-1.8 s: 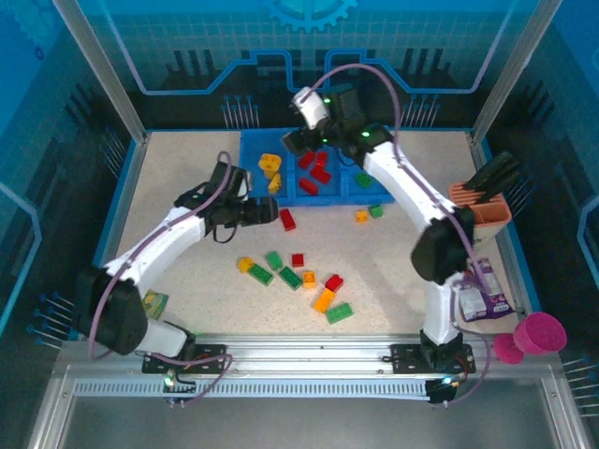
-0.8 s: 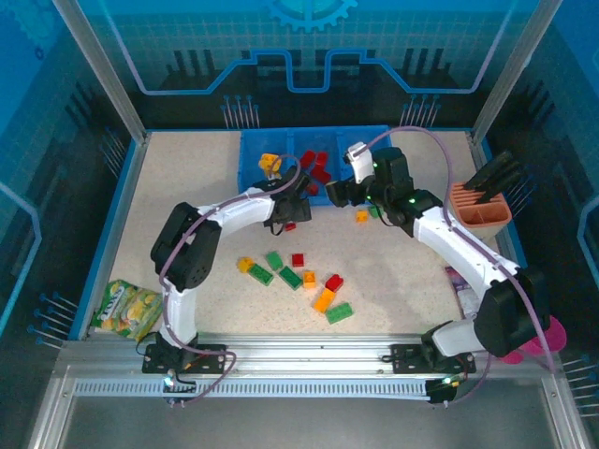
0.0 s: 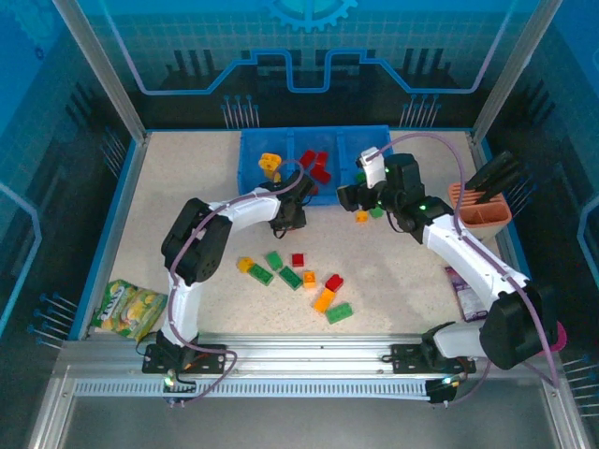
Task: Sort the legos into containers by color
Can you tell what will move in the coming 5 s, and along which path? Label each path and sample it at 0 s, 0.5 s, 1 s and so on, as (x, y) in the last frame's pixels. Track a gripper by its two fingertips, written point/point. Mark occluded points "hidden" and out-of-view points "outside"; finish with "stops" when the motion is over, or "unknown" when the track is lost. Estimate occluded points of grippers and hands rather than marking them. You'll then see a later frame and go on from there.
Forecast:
long red brick: hidden (289, 225) hidden hidden (307, 181) stops
robot's left gripper: (283, 224)/(294, 223) (287, 230)/(295, 229) (308, 185)/(317, 185) (303, 164)/(314, 163) (304, 163)/(323, 163) (301, 152)/(321, 151) (289, 160)/(310, 159) (280, 165)/(300, 164) (273, 184)/(293, 183) (283, 204)/(305, 204) (321, 231)/(344, 232)
robot's right gripper: (342, 189)/(368, 176) (372, 203)/(396, 204) (374, 217)/(395, 222) (373, 208)/(394, 212) (371, 207)/(391, 211) (367, 210)/(386, 212) (368, 212)/(381, 212) (372, 220)/(381, 220) (369, 176)/(378, 175) (358, 153)/(366, 152) (354, 159)/(370, 156)

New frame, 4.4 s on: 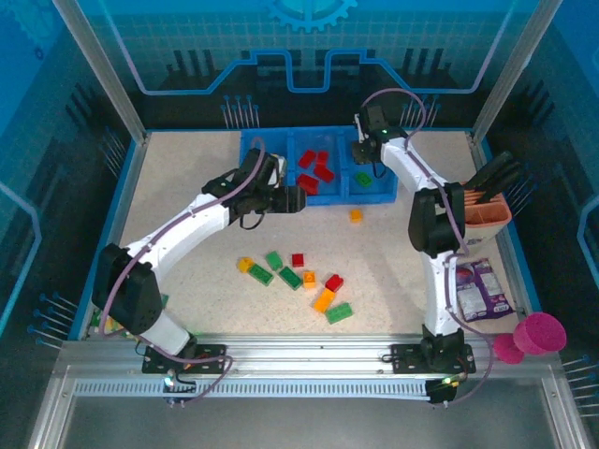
small yellow brick: (356, 215) hidden hidden hidden hidden hidden hidden hidden hidden hidden (260, 169)
robot's left gripper: (278, 200)/(301, 200) (312, 229)/(334, 230) (337, 226)/(359, 227) (340, 222)/(363, 224) (343, 216)/(364, 218) (343, 216)/(354, 217) (332, 221)/(341, 223) (274, 152)/(284, 152) (254, 156)/(263, 156) (257, 159)/(269, 158) (254, 154)/(274, 153)
robot's right gripper: (359, 156)/(368, 154) (355, 154)/(367, 152) (357, 147)/(377, 144) (363, 144)/(385, 143) (374, 150)/(396, 151) (380, 152)/(403, 153) (379, 163)/(402, 164) (355, 202)/(376, 201) (331, 239)/(351, 232) (328, 266)/(348, 254) (328, 276)/(347, 263)

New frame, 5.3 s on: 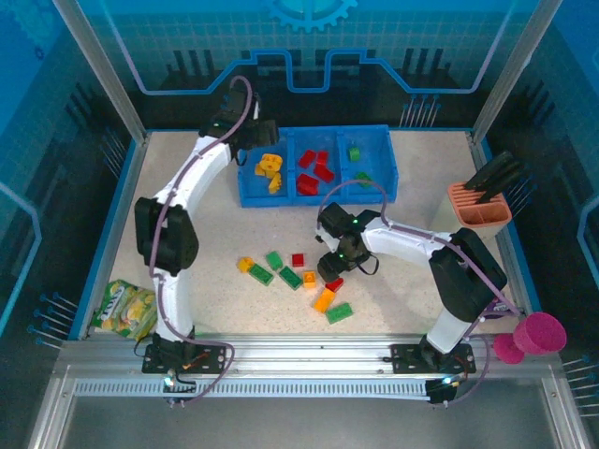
stepped red brick: (334, 283) (337, 287) hidden hidden hidden hidden hidden (305, 168) stops
robot's left gripper: (250, 135)/(271, 133) (241, 133)/(264, 131) (238, 134)/(261, 132) (234, 145)/(258, 144) (192, 178)/(230, 178) (194, 183)/(232, 188) (235, 197)/(270, 209) (282, 258)/(310, 264) (294, 276)/(316, 278) (302, 274)/(320, 276) (307, 275)/(317, 276)
robot's right gripper: (329, 276)/(348, 263) (327, 286)/(345, 272) (337, 293)/(352, 282) (336, 282)/(344, 276) (321, 190)/(330, 185) (309, 168)/(317, 164) (306, 170)/(320, 163) (312, 163)/(329, 153) (333, 198)/(351, 190) (338, 203)/(356, 195) (344, 206)/(363, 197)

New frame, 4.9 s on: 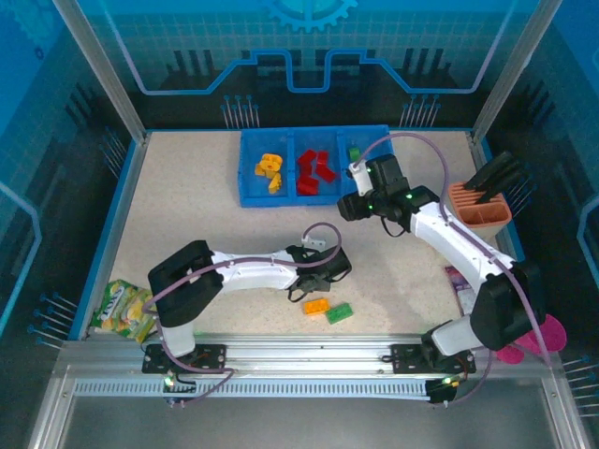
long yellow-orange brick: (315, 306) (315, 306) (315, 306) (315, 306) (315, 306) hidden hidden hidden (292, 196) (264, 147) (260, 166)
yellow flower-shaped brick: (270, 163) (270, 163) (270, 163) (270, 163) (270, 166) (265, 173) (260, 181) (257, 185) stops
robot's left gripper: (306, 275)/(318, 277) (305, 270)/(315, 271) (262, 163)/(272, 161) (266, 149)/(275, 147) (266, 139)/(278, 137) (262, 140)/(281, 138) (233, 129)/(257, 125) (211, 146)/(242, 142) (185, 185)/(223, 184) (181, 203)/(219, 201) (194, 241)/(228, 234)
robot's right gripper: (343, 205)/(362, 197) (351, 210)/(371, 201) (345, 248)/(365, 239) (321, 302)/(337, 283) (313, 311)/(326, 289) (312, 315)/(323, 289) (314, 323)/(323, 298) (318, 307)/(321, 299) (294, 192)/(300, 185) (261, 153)/(266, 145) (258, 178)/(265, 163)

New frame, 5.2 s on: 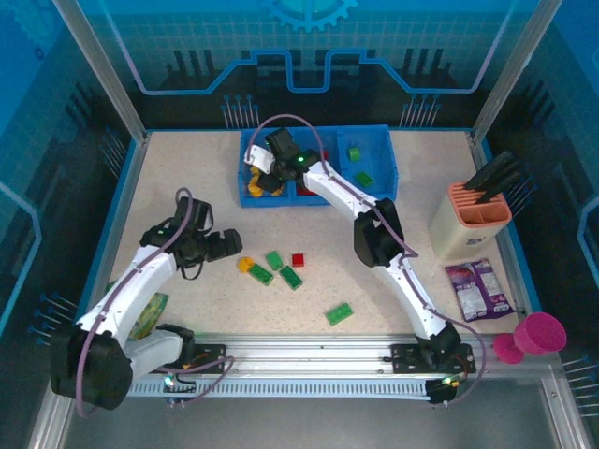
rounded yellow brick: (245, 265) (245, 265) (250, 249) (254, 233) (257, 221) hidden hidden (278, 164) stops
robot's left gripper: (204, 255)/(235, 246) (226, 265)/(248, 255) (235, 271)/(251, 263) (241, 268)/(251, 264) (252, 206)/(261, 203) (254, 162)/(263, 159) (252, 160)/(267, 157) (252, 158)/(271, 154) (248, 141)/(272, 135) (228, 146)/(260, 140) (209, 189)/(244, 187)
robot's right gripper: (261, 182)/(268, 166) (270, 160)/(282, 141) (295, 187)/(310, 170) (304, 190)/(321, 174) (322, 227)/(340, 214) (335, 295)/(358, 286) (333, 308)/(360, 303) (325, 313)/(353, 305) (329, 322)/(350, 310) (338, 297)/(356, 289) (363, 184)/(382, 181)

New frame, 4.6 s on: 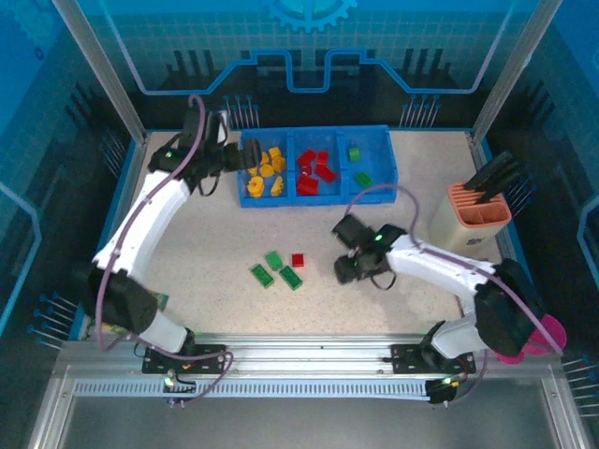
long green brick: hidden hidden hidden (364, 158) hidden (375, 166) (375, 166) (375, 166) hidden hidden hidden
robot's left gripper: (221, 158)/(254, 152) (208, 188)/(243, 187) (206, 191)/(242, 191) (206, 191)/(242, 191) (210, 190)/(245, 190) (204, 188)/(240, 190) (201, 195)/(236, 197) stops
robot's right gripper: (344, 275)/(363, 269) (364, 175)/(382, 172) (354, 154)/(371, 152) (353, 154)/(373, 152) (350, 161)/(376, 157) (303, 239)/(331, 235) (287, 255)/(313, 253) (293, 258)/(308, 256) (311, 261)/(320, 258) (328, 200)/(337, 197) (314, 146)/(322, 143)

